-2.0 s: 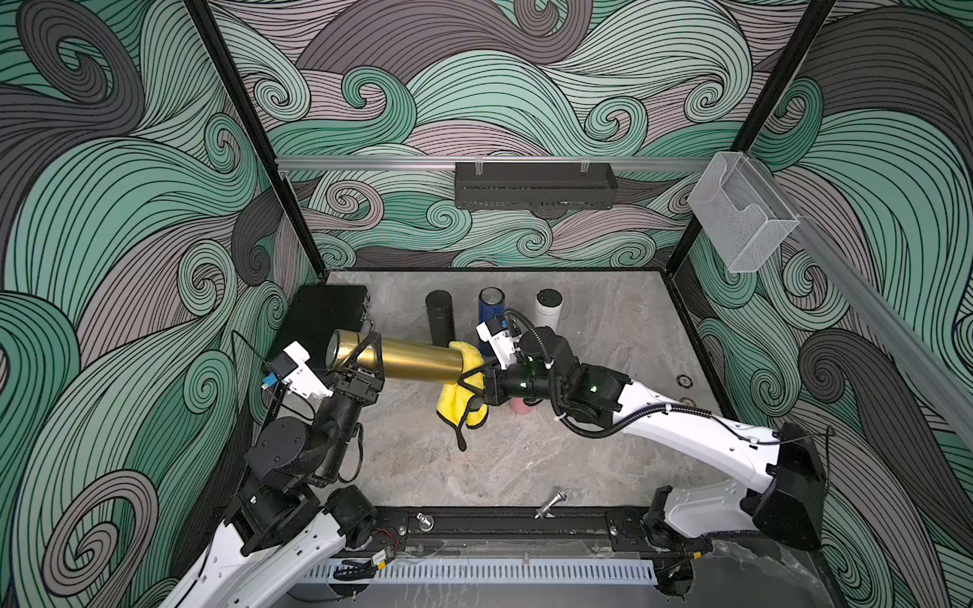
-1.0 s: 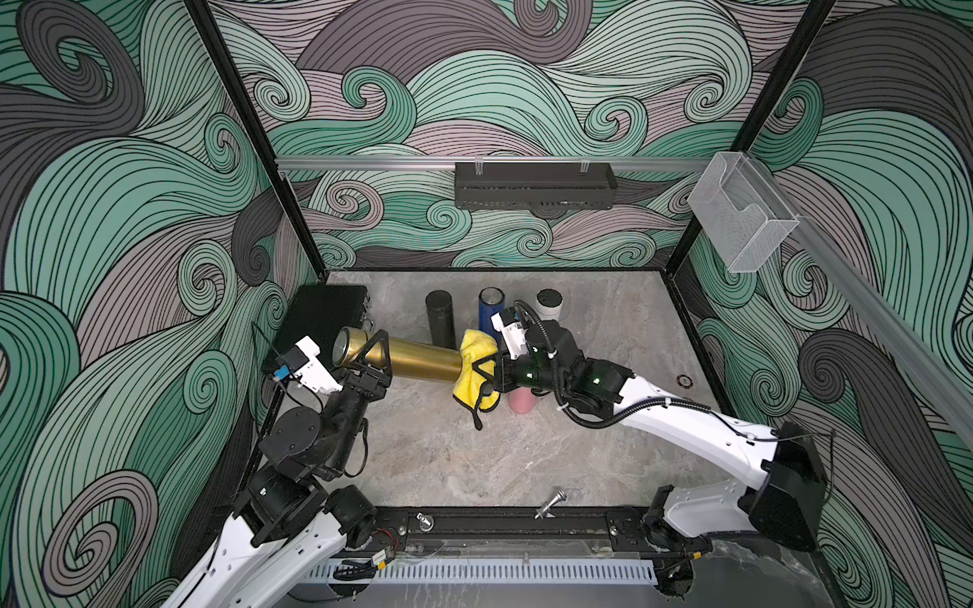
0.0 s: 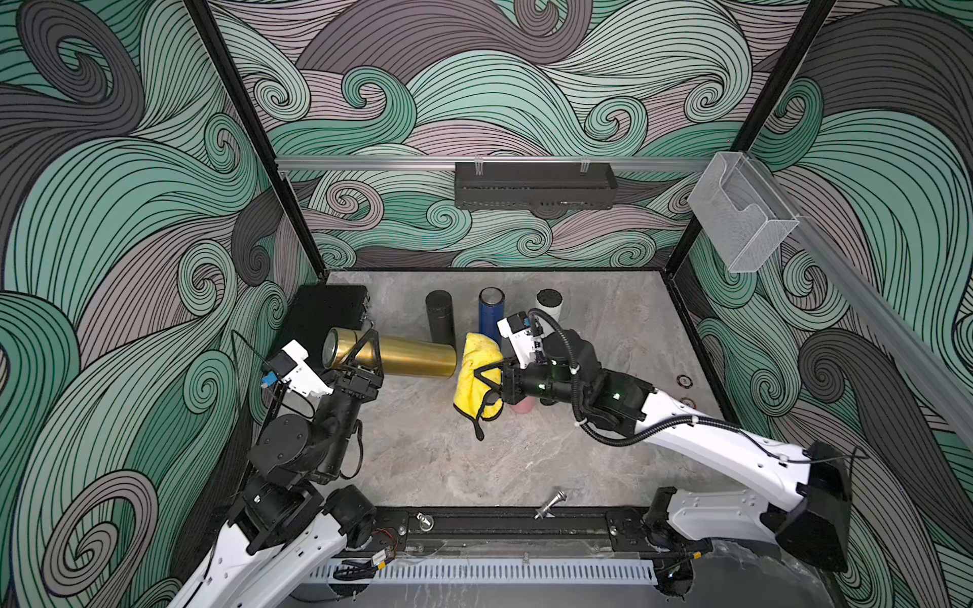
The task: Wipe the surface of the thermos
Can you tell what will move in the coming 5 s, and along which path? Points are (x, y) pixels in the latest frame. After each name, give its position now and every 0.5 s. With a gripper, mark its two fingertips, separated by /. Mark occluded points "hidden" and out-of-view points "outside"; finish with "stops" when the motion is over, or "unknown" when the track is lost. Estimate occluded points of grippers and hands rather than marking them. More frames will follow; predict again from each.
gold thermos: (389, 354) (395, 353) (400, 351) (393, 353) (391, 351) (390, 350) (395, 354) (399, 357) (400, 340) (396, 316) hidden
yellow cloth: (479, 377) (462, 383) (483, 379) (458, 380) (466, 373) (483, 368) (529, 370) (575, 372) (587, 369) (581, 364) (579, 363)
left gripper: (372, 330)/(362, 334) (378, 328)/(368, 333) (384, 327)/(374, 330) (378, 328)/(367, 333) (374, 327)/(364, 331) (374, 326)/(364, 331) (390, 332)/(372, 335) (406, 338)/(381, 340) (411, 321)/(384, 323) (409, 301)/(381, 303) (408, 298)/(381, 300)
right gripper: (474, 369)/(476, 377) (456, 372)/(457, 380) (480, 370)/(482, 377) (454, 369)/(455, 377) (461, 364)/(462, 371) (478, 359)/(480, 367) (528, 361)/(529, 370) (578, 363)/(578, 373) (592, 360)/(592, 369) stops

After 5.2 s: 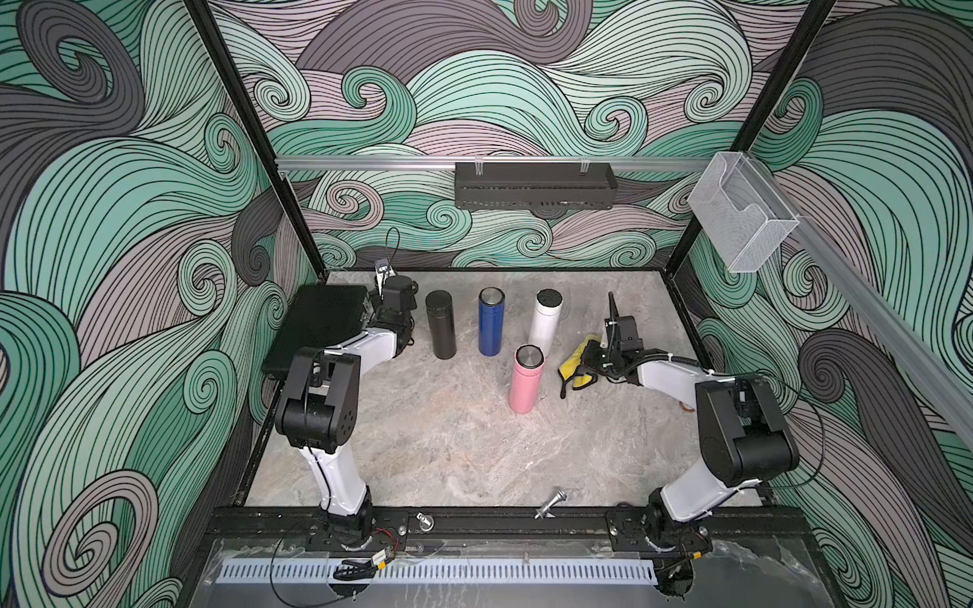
left gripper: (409, 299)/(382, 301) (410, 300)/(381, 302) (411, 294)/(379, 297) (409, 284)/(379, 286) (425, 296)/(407, 283) (448, 313)/(442, 288) (487, 344)/(481, 319) (527, 376)/(521, 349) (548, 389)/(539, 363) (544, 382)/(530, 361) (540, 375)/(521, 359)
right gripper: (585, 356)/(585, 366) (581, 352)/(582, 365) (578, 345)/(580, 362) (579, 336)/(582, 357) (580, 337)/(582, 358) (581, 338)/(582, 359) (584, 343)/(584, 362) stops

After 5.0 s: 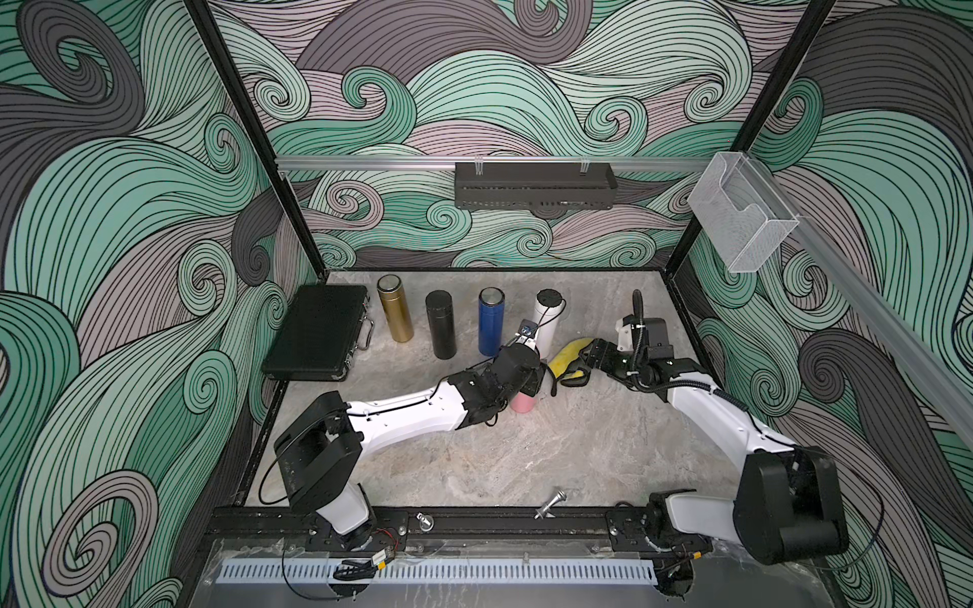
pink thermos: (526, 378) (500, 383) (473, 388) (470, 390) (470, 386) (474, 382) (473, 377) (477, 370) (479, 371) (482, 384) (488, 391)
yellow cloth: (570, 362) (572, 363) (574, 365) (538, 389) (493, 397) (502, 406) (477, 407) (476, 410) (492, 390) (529, 373) (523, 399)
left gripper: (540, 375)/(521, 359) (514, 376)/(492, 363) (488, 377)/(463, 367) (481, 374)/(455, 369) (479, 369)/(453, 365) (482, 365)/(458, 360) (479, 362)/(456, 354) (482, 358)/(460, 347) (487, 360)/(465, 348) (496, 370)/(473, 359) (504, 379)/(482, 366)
right gripper: (584, 348)/(584, 363) (582, 352)/(582, 365) (580, 357)/(580, 366) (537, 389)/(538, 397) (491, 397)/(493, 404) (500, 406)/(502, 413) (477, 406)/(479, 413) (476, 409)/(478, 416) (493, 389)/(494, 396) (527, 373)/(529, 381) (521, 399)/(523, 406)

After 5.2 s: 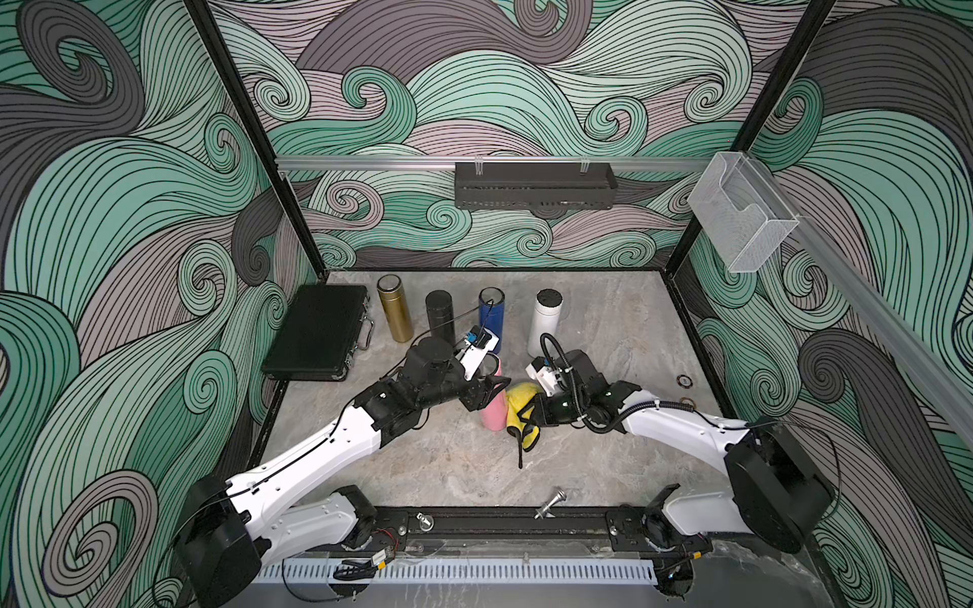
pink thermos: (491, 394) (499, 406) (502, 418) (506, 409) (503, 411) (497, 386) (500, 383) (499, 366) (499, 362) (491, 376) (485, 390)
yellow cloth: (521, 409) (511, 363) (518, 392) (505, 365) (527, 401) (539, 401) (519, 405) (494, 398) (504, 398) (525, 371) (534, 342)
left gripper: (508, 383)/(485, 369) (518, 397)/(494, 380) (520, 407)/(499, 388) (525, 400)/(505, 382) (522, 397)/(500, 382) (512, 365)/(486, 357) (510, 354)/(484, 353) (502, 348)/(482, 335) (500, 344)/(481, 331) (501, 363)/(478, 351) (502, 381)/(477, 371)
right gripper: (518, 409)/(521, 416) (509, 366)/(511, 374) (515, 395)/(518, 403) (503, 366)/(506, 374) (522, 401)/(525, 408) (532, 404)/(534, 412) (515, 408)/(516, 416) (491, 396)/(492, 404) (504, 399)/(503, 407) (524, 374)/(525, 382) (531, 346)/(533, 354)

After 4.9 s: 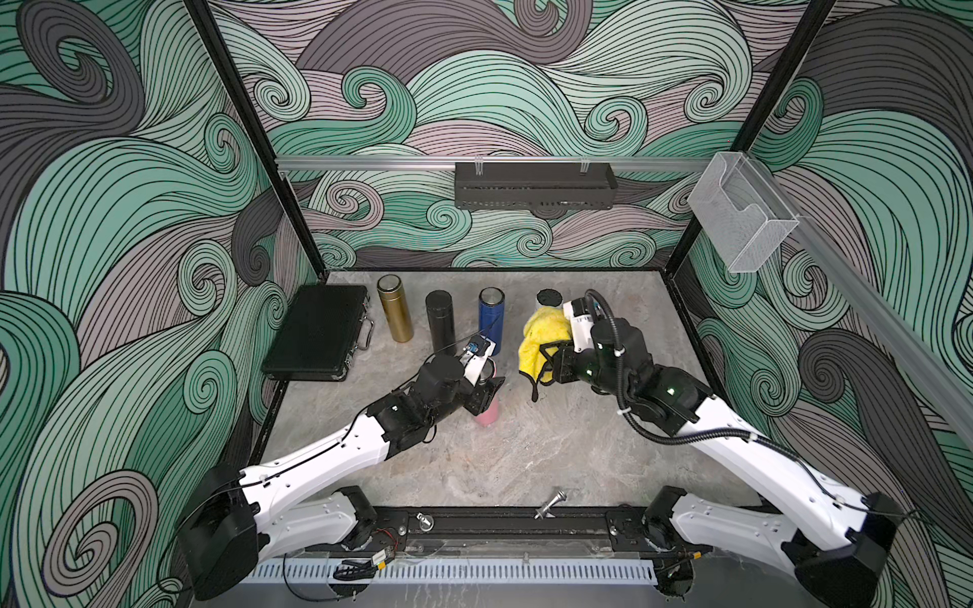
pink thermos: (483, 391) (488, 387) (487, 385) (488, 381) (486, 384) (485, 387) (483, 374) (486, 359) (484, 351) (481, 349) (477, 347)
yellow cloth: (543, 344) (505, 338) (498, 344) (495, 341) (498, 342) (501, 343) (536, 369) (533, 390) (525, 385) (520, 383) (518, 380)
left gripper: (502, 382)/(476, 371) (504, 381)/(479, 370) (503, 385)/(477, 371) (502, 382)/(477, 368) (502, 383)/(477, 370) (503, 384)/(477, 372) (496, 364)/(471, 354) (478, 350)/(465, 328) (468, 346)/(466, 317) (463, 346)/(464, 315) (458, 346)/(460, 313)
right gripper: (540, 347)/(541, 354) (504, 347)/(505, 355) (498, 355)/(499, 362) (495, 351)/(496, 359) (497, 353)/(499, 360) (500, 354)/(501, 362) (531, 374)/(532, 381) (528, 392)/(530, 399) (519, 385)/(520, 393) (515, 383)/(516, 391) (513, 380)/(513, 388)

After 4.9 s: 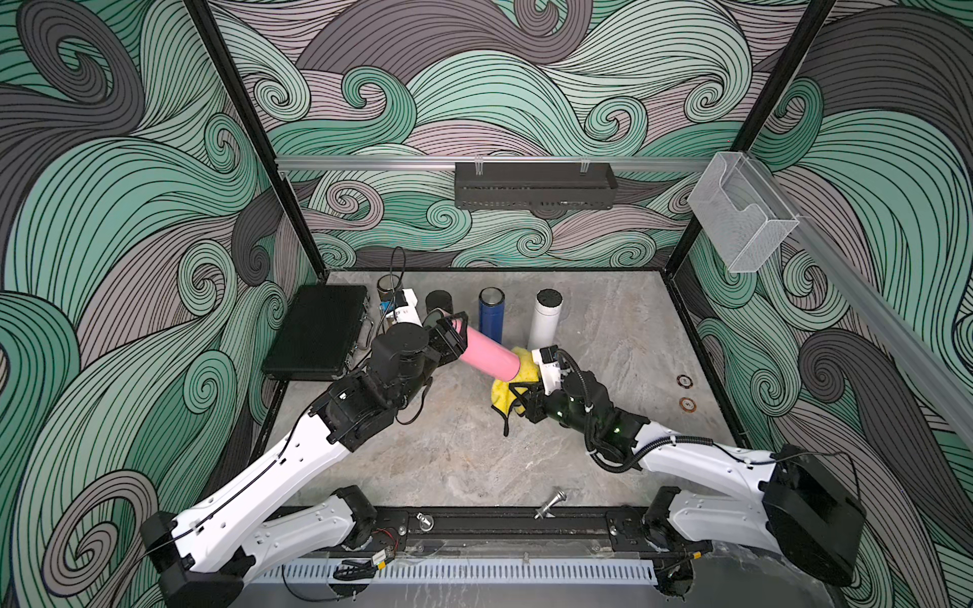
pink thermos: (477, 348) (475, 340) (482, 348) (486, 346) (480, 342) (479, 340) (479, 351) (497, 370) (503, 382) (500, 366) (505, 362)
yellow cloth: (515, 383) (527, 367) (511, 373) (481, 384) (483, 388) (462, 377) (506, 382) (519, 333) (530, 370) (545, 412) (546, 416)
left gripper: (459, 347)/(461, 315) (454, 341)/(456, 308) (465, 343)/(464, 312) (470, 342)/(469, 313) (462, 340)/(462, 310) (461, 340)/(461, 310) (461, 345)/(464, 315) (506, 354)/(484, 342) (518, 368)/(493, 353) (514, 348)/(487, 340) (514, 336)/(486, 333)
right gripper: (511, 383)/(511, 391) (522, 368)/(522, 375) (506, 377)/(506, 384) (479, 388)/(479, 395) (488, 392)/(486, 400) (468, 380)/(467, 388) (509, 385)/(509, 392) (515, 339)/(516, 347) (527, 371)/(528, 379) (539, 414)/(540, 421) (538, 416)/(540, 424)

